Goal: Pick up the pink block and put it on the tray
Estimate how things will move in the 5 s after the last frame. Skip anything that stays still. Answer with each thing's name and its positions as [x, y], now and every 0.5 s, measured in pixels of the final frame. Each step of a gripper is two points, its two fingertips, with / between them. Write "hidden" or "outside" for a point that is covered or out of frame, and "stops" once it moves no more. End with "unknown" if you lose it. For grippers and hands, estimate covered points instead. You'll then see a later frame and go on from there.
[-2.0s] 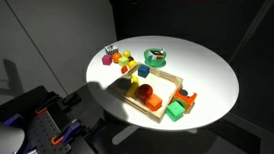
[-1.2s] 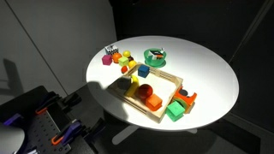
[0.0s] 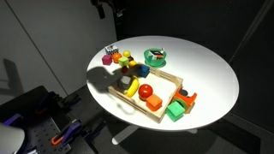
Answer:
gripper: [119, 24]/[104, 19] [116, 32]/[102, 27] [116, 39]/[103, 35] [116, 40]/[103, 35] [115, 41]/[102, 37] [113, 45]/[99, 42] [111, 50]/[97, 48] [110, 55]/[97, 52] stops

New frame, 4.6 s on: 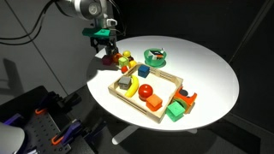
pink block: [107, 60] [107, 60] [107, 60] [107, 60] [107, 60] [107, 60] [107, 60] [106, 60] [106, 59] [106, 56] [107, 54]
gripper: [111, 55]/[98, 53] [111, 55]/[98, 53] [110, 55]/[97, 54] [108, 54]/[96, 54] [110, 55]/[98, 54] [111, 58]/[100, 57] [111, 59]/[99, 58] [108, 60]/[99, 59] [108, 59]/[101, 59] [109, 55]/[102, 55] [108, 52]/[100, 51]

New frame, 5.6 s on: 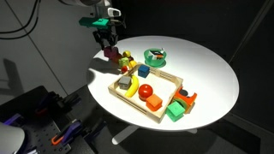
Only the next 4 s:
pink block: [110, 52] [116, 55] [124, 60] [138, 68] [154, 80] stops
gripper: [112, 52]/[104, 50] [117, 55]/[109, 53] [125, 60]/[117, 57] [132, 62]/[124, 58] [129, 56]/[116, 50] [115, 52]/[101, 45] [108, 47]/[93, 41] [98, 42]/[82, 36] [95, 40]/[79, 34]

